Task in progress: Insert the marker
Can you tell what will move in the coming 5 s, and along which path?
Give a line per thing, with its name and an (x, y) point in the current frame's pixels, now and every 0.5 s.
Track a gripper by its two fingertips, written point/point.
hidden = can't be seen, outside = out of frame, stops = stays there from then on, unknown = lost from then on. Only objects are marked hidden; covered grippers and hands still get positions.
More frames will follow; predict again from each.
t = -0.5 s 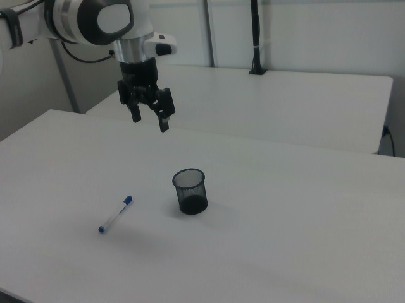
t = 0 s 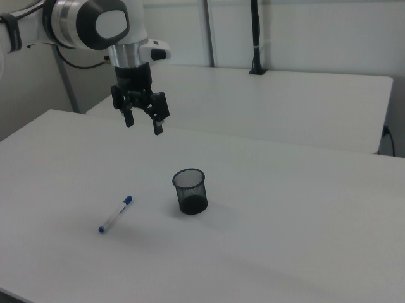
blue and white marker: (115, 215) (115, 215) (115, 215) (115, 215) (115, 215) (117, 205) (119, 193) (122, 182) (154, 159) (187, 143) (200, 161)
gripper: (159, 133)/(133, 126) (150, 144)/(124, 138) (135, 176)/(110, 172) (132, 201)/(113, 199) (131, 203)/(120, 201) (131, 203)/(121, 202) (128, 203)/(124, 202) (134, 178)/(129, 177) (167, 131)/(162, 130) (201, 123)/(196, 122) (212, 145)/(207, 143)

